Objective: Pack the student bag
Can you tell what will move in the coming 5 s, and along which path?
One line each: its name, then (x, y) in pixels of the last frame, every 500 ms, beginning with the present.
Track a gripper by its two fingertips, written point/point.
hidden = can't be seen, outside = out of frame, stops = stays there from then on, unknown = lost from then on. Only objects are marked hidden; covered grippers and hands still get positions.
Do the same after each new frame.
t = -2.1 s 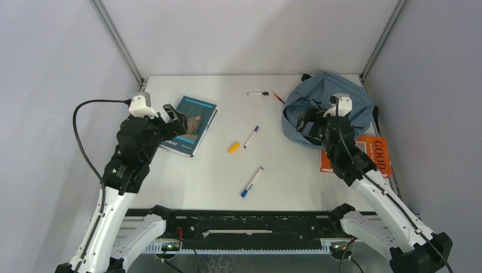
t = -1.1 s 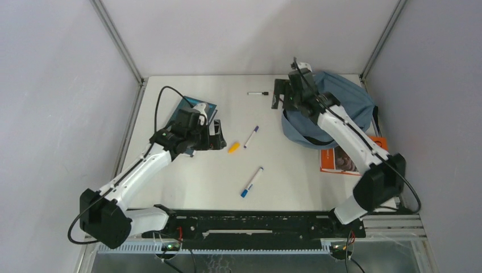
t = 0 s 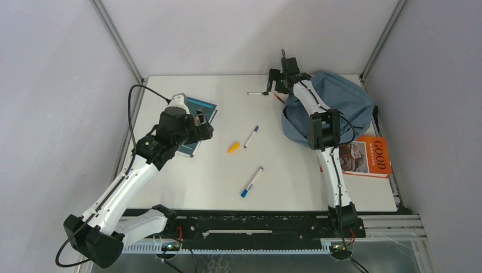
blue backpack: (328, 111) (328, 111) (328, 114) (328, 114) (328, 114) (328, 115) (328, 114) (328, 114) (326, 118) (324, 124) (324, 127)
orange book: (355, 155) (357, 156) (361, 157) (361, 157) (361, 157) (361, 157) (361, 157) (361, 157) (358, 162) (354, 170) (354, 175)
red pen: (281, 100) (280, 101) (276, 106) (269, 114) (263, 124) stops
robot's left gripper: (190, 132)/(211, 128) (189, 133)/(210, 129) (189, 133)/(210, 129) (190, 134)/(211, 129) (199, 136)/(219, 133) (239, 122)/(259, 123) (279, 132)/(298, 134) (291, 131)/(297, 131) (285, 121)/(285, 121) (283, 112)/(283, 112) (276, 107)/(290, 105)
robot's right gripper: (269, 90)/(285, 92) (267, 94)/(283, 97) (269, 106)/(279, 106) (269, 111)/(269, 111) (259, 122)/(267, 121) (320, 102)/(330, 107) (341, 125)/(350, 133) (343, 130)/(352, 140) (335, 141)/(335, 141) (311, 144)/(315, 148) (324, 118)/(333, 123)

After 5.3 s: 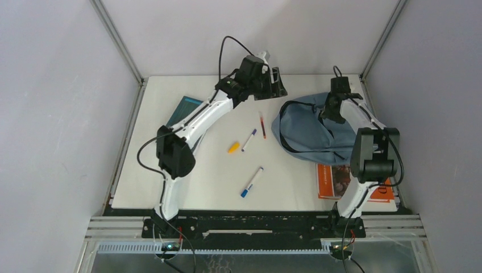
robot's left gripper: (273, 96)/(287, 94) (274, 105)/(288, 104) (271, 111)/(285, 110) (270, 114)/(284, 113) (270, 114)/(284, 113) (271, 116)/(287, 115) (282, 138)/(289, 139) (274, 120)/(274, 120) (276, 122)/(276, 122) (276, 124)/(276, 124) (275, 126)/(275, 126)
robot's right gripper: (326, 118)/(336, 121) (330, 128)/(334, 128) (328, 119)/(328, 119) (321, 133)/(332, 133) (334, 128)/(334, 128) (330, 126)/(339, 127) (332, 123)/(342, 124) (330, 128)/(341, 129) (316, 121)/(329, 122) (323, 127)/(329, 127) (330, 123)/(330, 123)

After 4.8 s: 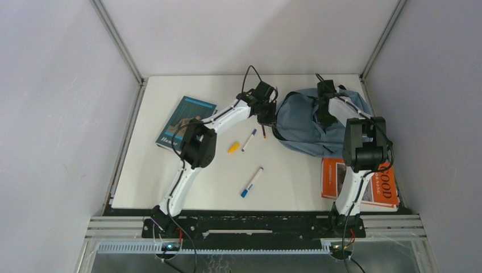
robot's right gripper: (328, 126)/(328, 126) (325, 120)/(333, 121) (317, 113)/(329, 114) (327, 109)/(335, 109) (324, 108)/(338, 109) (319, 118)/(333, 119) (322, 125)/(336, 125) (336, 116)/(351, 117) (318, 130)/(332, 130) (330, 129)/(330, 129) (324, 125)/(334, 126)

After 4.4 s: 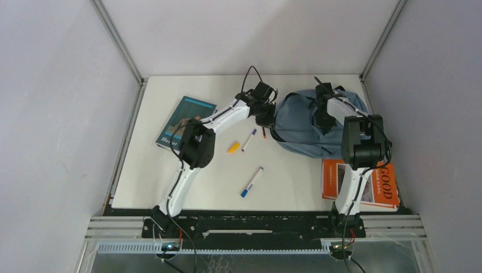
robot's left gripper: (273, 128)/(273, 128) (273, 128)/(273, 128) (272, 128)/(272, 128) (272, 128)/(272, 128) (271, 127)/(271, 127) (256, 102)/(271, 104) (238, 91)/(252, 86) (247, 84)/(254, 72) (252, 89)/(257, 77) (253, 94)/(259, 84) (250, 97)/(260, 90)
robot's right gripper: (328, 130)/(328, 130) (329, 124)/(333, 125) (331, 127)/(331, 127) (333, 119)/(333, 119) (331, 119)/(331, 119) (329, 119)/(329, 119) (326, 121)/(326, 121) (323, 124)/(323, 124) (322, 125)/(322, 125) stops

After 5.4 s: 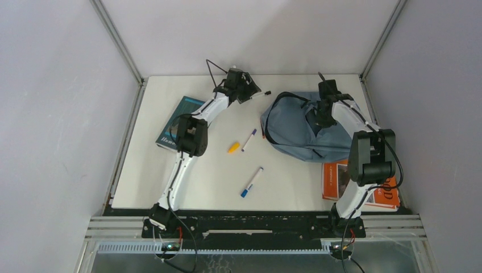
robot's left gripper: (251, 98)/(261, 91) (255, 100)/(264, 94) (251, 95)/(263, 90) (257, 97)/(266, 90) (257, 99)/(266, 92) (249, 87)/(263, 88) (254, 86)/(267, 97) (250, 83)/(265, 92) (189, 86)/(209, 83) (185, 113)/(205, 110) (182, 116)/(202, 114)
robot's right gripper: (324, 127)/(324, 127) (330, 125)/(330, 125) (328, 125)/(328, 125) (326, 125)/(326, 125) (325, 125)/(325, 125) (323, 125)/(323, 125) (326, 125)/(326, 125) (316, 106)/(328, 109) (263, 71)/(272, 73) (262, 89)/(269, 92) (265, 87)/(272, 91)

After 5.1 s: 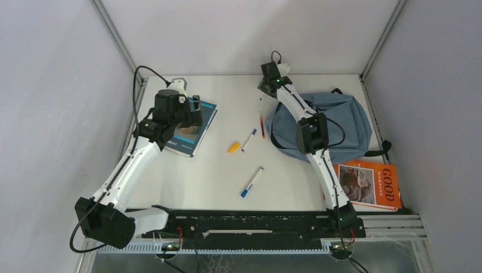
white marker with black cap: (268, 94) (268, 94) (268, 94) (268, 95) (259, 100) (260, 103) (293, 104) (314, 121) (321, 119) (319, 119) hidden
robot's left gripper: (182, 116)/(202, 115) (180, 117)/(200, 117) (180, 121)/(200, 121) (179, 122)/(200, 122) (181, 122)/(201, 122) (183, 122)/(203, 121) (191, 123)/(209, 122) (200, 124)/(218, 123) (205, 122)/(222, 121) stops
robot's right gripper: (265, 88)/(272, 92) (267, 93)/(272, 97) (267, 95)/(270, 97) (266, 98)/(267, 98) (257, 105)/(257, 105) (247, 103)/(247, 103) (309, 110)/(309, 110) (316, 128)/(316, 128) (321, 123)/(321, 123) (319, 124)/(319, 124) (319, 122)/(322, 122)

